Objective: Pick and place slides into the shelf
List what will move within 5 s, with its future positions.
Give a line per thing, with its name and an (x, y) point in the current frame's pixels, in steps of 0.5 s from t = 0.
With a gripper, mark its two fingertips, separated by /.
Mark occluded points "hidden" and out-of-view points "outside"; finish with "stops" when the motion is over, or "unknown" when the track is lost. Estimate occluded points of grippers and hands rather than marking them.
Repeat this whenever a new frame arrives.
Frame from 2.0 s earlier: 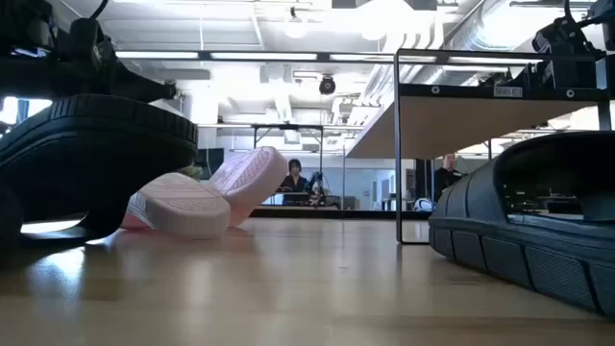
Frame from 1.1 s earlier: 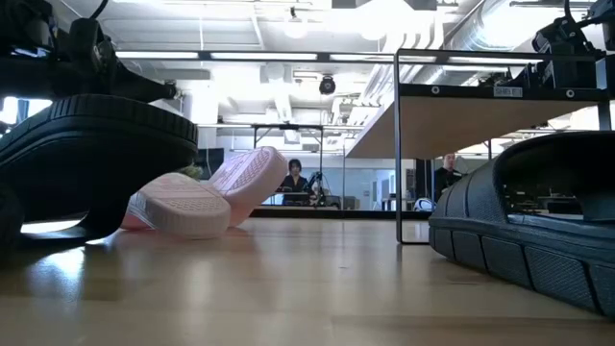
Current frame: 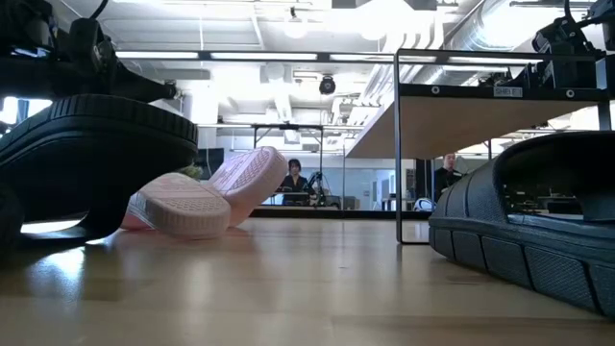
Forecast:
robot's left gripper: (170, 91)/(170, 91) (170, 91)/(170, 91) (171, 92)/(171, 92) (146, 4)/(146, 4) outside outside outside (254, 34)/(254, 33) (274, 103)/(266, 98) (282, 143)/(262, 140) (272, 162)/(252, 157)
robot's right gripper: (470, 100)/(470, 100) (470, 104)/(470, 104) (470, 98)/(470, 98) (480, 31)/(480, 31) stops

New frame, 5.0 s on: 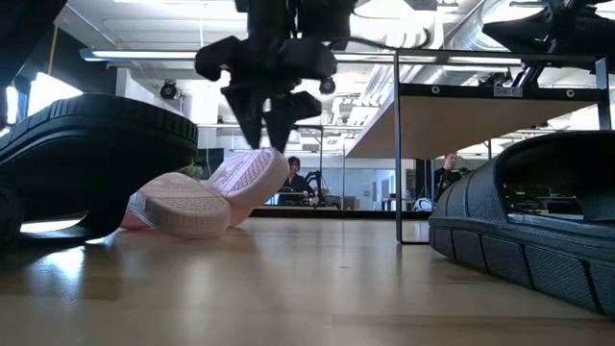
pink slide sandal: (242, 187) (241, 181) (241, 175) (240, 168) (277, 63) (268, 7) hidden hidden hidden hidden hidden
pink slide sandal: (173, 205) (171, 201) (169, 196) (167, 192) (172, 201) stops
robot's left gripper: (272, 162)/(252, 157) (273, 177)/(253, 172) (267, 177)/(257, 175) (256, 152)/(253, 152) (318, 9)/(316, 8) outside outside outside outside outside outside
robot's right gripper: (483, 27)/(483, 27) (482, 29)/(482, 29) (482, 30)/(482, 30) (482, 30)/(482, 30) (489, 9)/(489, 9) outside outside outside outside outside outside

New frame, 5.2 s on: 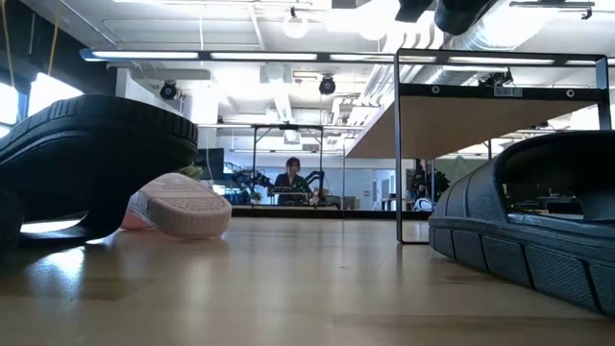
robot's left gripper: outside outside outside outside outside outside outside outside outside (296, 14)/outside (308, 8)/outside

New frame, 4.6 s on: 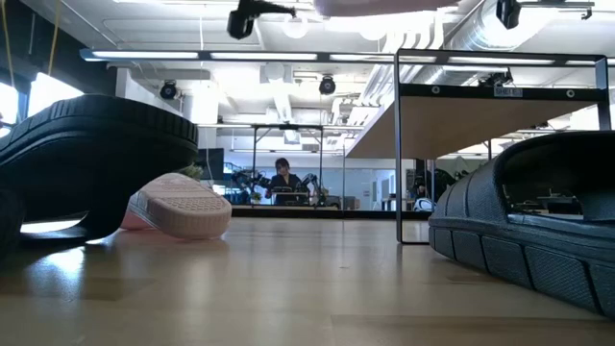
pink slide sandal: (382, 2) (376, 1) (370, 0) (371, 0) (346, 17) (300, 45) (282, 85) (304, 145) (338, 179) (360, 195) (373, 201)
robot's left gripper: (297, 8)/outside (310, 7)/outside outside outside outside outside (221, 60)/(225, 57) (262, 116)/(266, 112) (295, 154)/(298, 149) (308, 181)/(312, 176) (325, 190)/(328, 186)
robot's right gripper: outside outside outside outside outside outside/(445, 1) outside/(470, 4) outside/(472, 8) outside/(473, 17) outside/(475, 17) (476, 1)/(480, 23)

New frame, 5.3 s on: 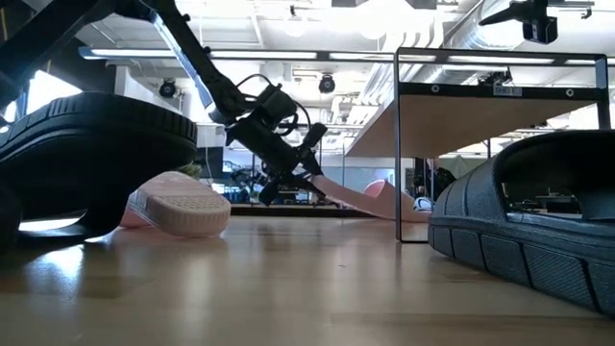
robot's left gripper: (324, 190)/(328, 185) (324, 188)/(333, 176) (324, 188)/(333, 176) (300, 186)/(313, 178) (305, 176)/(317, 168) (239, 112)/(252, 102) (159, 126)/(173, 126) (130, 155)/(148, 150) (129, 185)/(148, 177) (128, 188)/(147, 179) (122, 193)/(141, 186)
robot's right gripper: (476, 1)/(480, 23) (480, 10)/(485, 32) (480, 17)/(486, 37) (483, 20)/(489, 40) (484, 19)/(489, 39) (490, 2)/(492, 26) outside/(497, 20) outside/(502, 23) outside/(504, 19) stops

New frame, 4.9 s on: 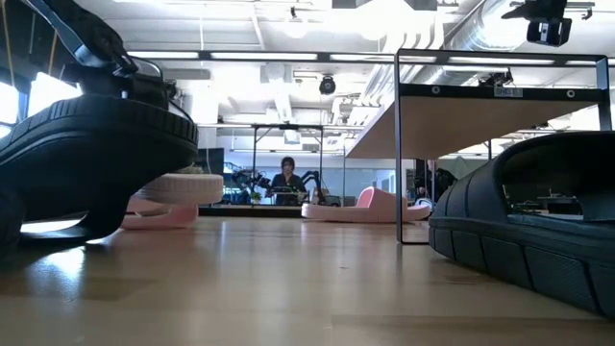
pink slide sandal: (168, 198) (169, 195) (176, 201) (184, 206) (190, 209) (191, 208) (193, 208) (199, 211) stops
black slide sandal: (79, 169) (79, 169) (79, 169) (79, 169) (79, 169) (78, 168) (77, 166) (70, 161) stops
robot's left gripper: (116, 193)/(135, 186) (118, 204)/(137, 197) (134, 193)/(151, 181) (171, 180)/(183, 163) (173, 190)/(185, 177) (182, 196)/(194, 181) (194, 178)/(204, 160) (185, 183)/(194, 163) (184, 185)/(194, 166) (175, 191)/(186, 174) (186, 190)/(196, 170)
robot's right gripper: outside/(504, 16) outside/(505, 15) outside/(500, 6) outside outside outside outside outside outside outside outside

